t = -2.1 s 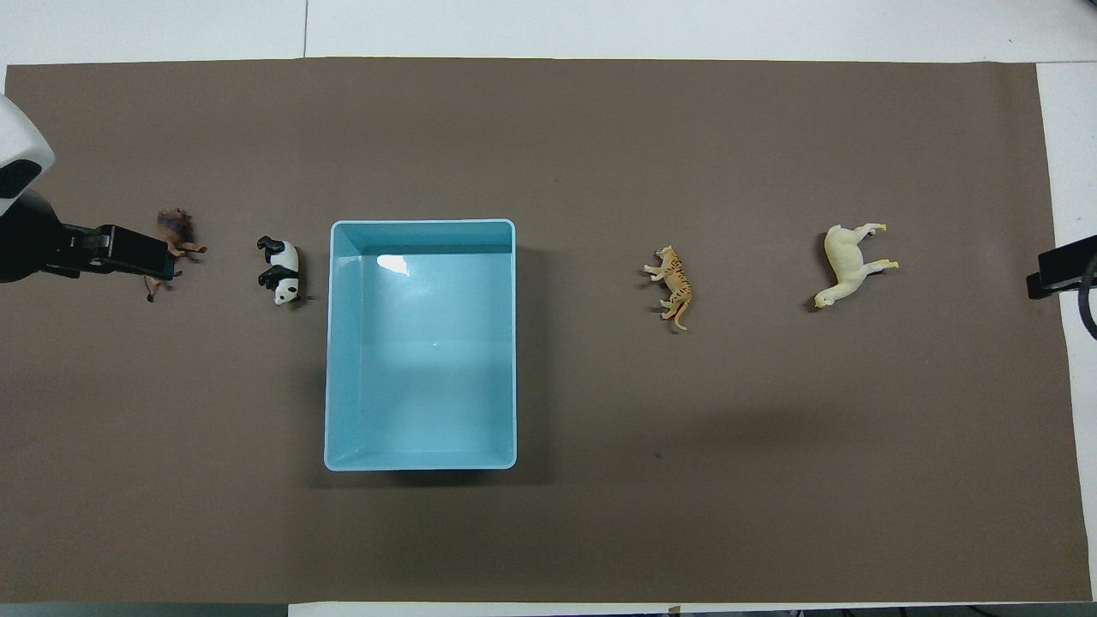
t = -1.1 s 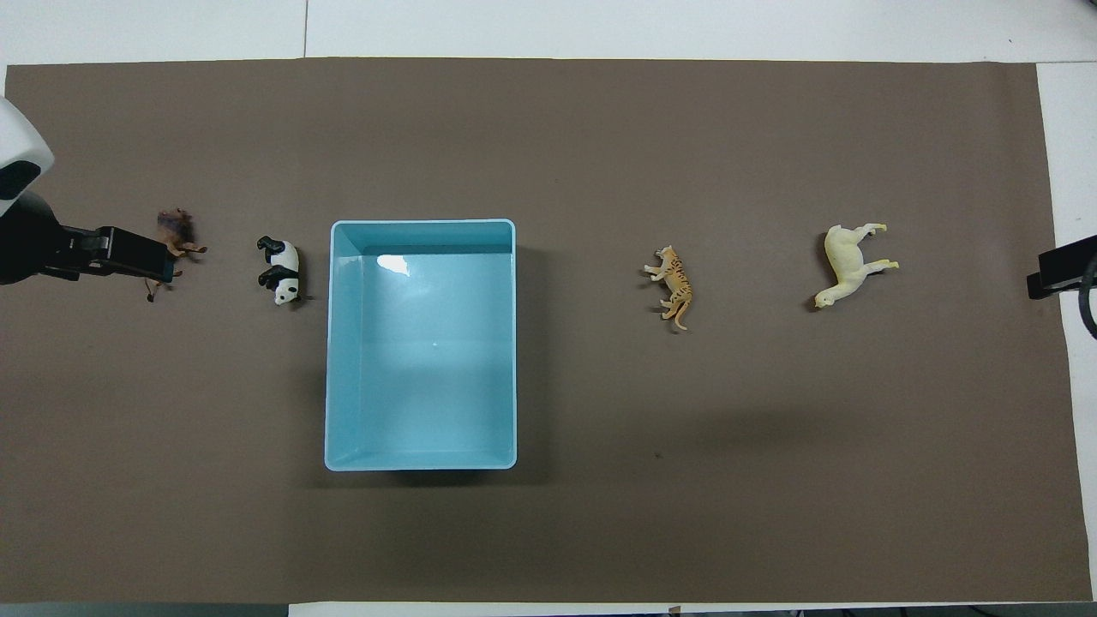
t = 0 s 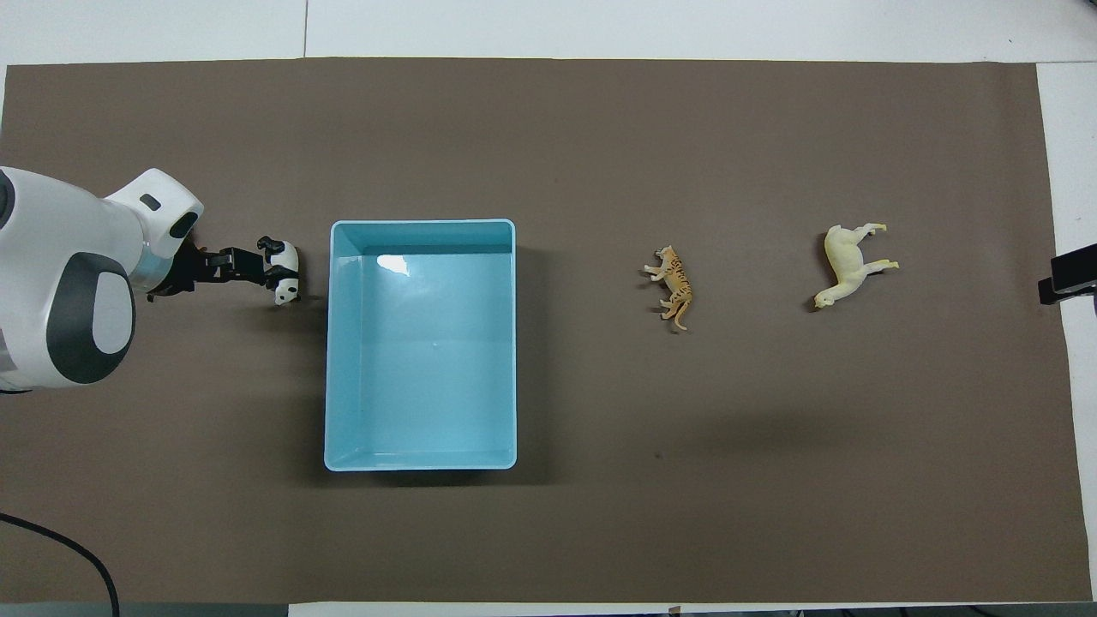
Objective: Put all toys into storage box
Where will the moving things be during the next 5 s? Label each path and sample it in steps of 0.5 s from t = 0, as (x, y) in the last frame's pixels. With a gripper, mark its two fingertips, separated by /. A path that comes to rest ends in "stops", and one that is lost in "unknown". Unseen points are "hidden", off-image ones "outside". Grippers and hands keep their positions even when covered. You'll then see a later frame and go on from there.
black and white toy panda: (279, 271) (279, 271) (279, 271) (279, 271) (279, 271) (263, 226) (405, 284) (434, 312) (447, 300) stops
cream toy lioness: (848, 262) (848, 262) (848, 262) (848, 262) (848, 262) (848, 262) (848, 262) (849, 260) (850, 255) (836, 243) (663, 231)
robot's left gripper: (256, 273)/(193, 282) (269, 265)/(209, 277) (303, 260)/(247, 275) (304, 267)/(252, 280) (297, 272)/(263, 282) (261, 225)/(222, 243) (424, 282)/(388, 302) (421, 285)/(360, 319) (284, 255)/(217, 273) (171, 254)/(106, 256) (189, 226)/(131, 233)
robot's right gripper: outside/(1048, 292) outside/(1048, 292) outside/(1049, 293) (1066, 274)/(978, 269) (942, 243)/(872, 244) (899, 235)/(837, 247) (879, 234)/(821, 247) (867, 240)/(818, 251) (854, 242)/(826, 249) (844, 218)/(815, 224) (673, 200)/(636, 197)

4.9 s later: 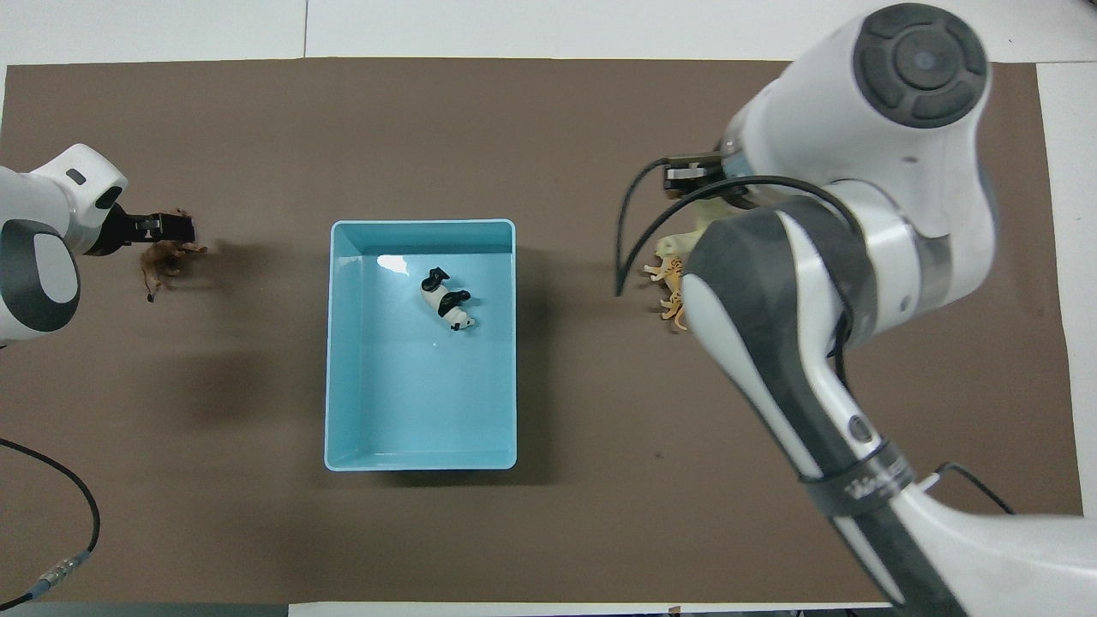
cream toy lioness: (706, 225) (484, 280) (417, 319) hidden (408, 353) stops
brown toy lion: (170, 250) (170, 250) (171, 251) (176, 252) (303, 273) (441, 334) (450, 352) (468, 365) stops
spotted orange toy leopard: (674, 284) hidden (674, 284) (674, 284) hidden hidden (674, 284) (674, 284) (675, 279) (637, 254) (564, 233)
robot's left gripper: (187, 233)/(128, 238) (193, 217)/(135, 224) (198, 224)/(171, 228) (184, 223)/(157, 231) (310, 237)/(283, 256) (449, 303)/(424, 321) (443, 286)/(387, 325) (317, 265)/(248, 292) (225, 264)/(148, 280) (201, 294)/(120, 308) (177, 294)/(95, 293)
robot's right gripper: (720, 194)/(682, 193) (463, 264)/(424, 261) (423, 313)/(391, 312) (460, 307)/(391, 297) (620, 198)/(546, 180) (691, 222)/(625, 219) (697, 261)/(638, 262) (696, 269)/(642, 273) (673, 269)/(663, 269) (659, 232)/(649, 233) (513, 217)/(500, 216)

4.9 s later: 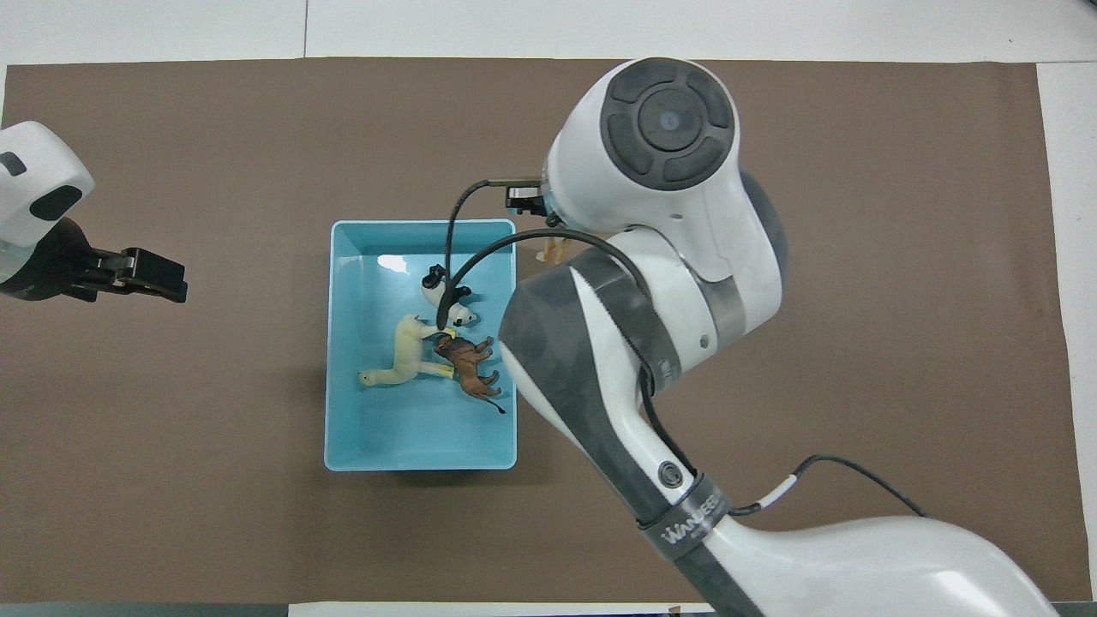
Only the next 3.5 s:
spotted orange toy leopard: (564, 233) hidden (396, 284) stops
robot's left gripper: (177, 292)/(93, 293) (168, 289)/(87, 291) (174, 282)/(92, 287) (184, 280)/(101, 284) (169, 271)/(85, 276) stops
robot's right gripper: (567, 208)/(554, 207) (403, 271)/(390, 271) (434, 280)/(380, 276) (617, 193)/(535, 178) (899, 138)/(818, 147) (1002, 230)/(919, 233) (1086, 282)/(992, 284) outside/(1016, 278)

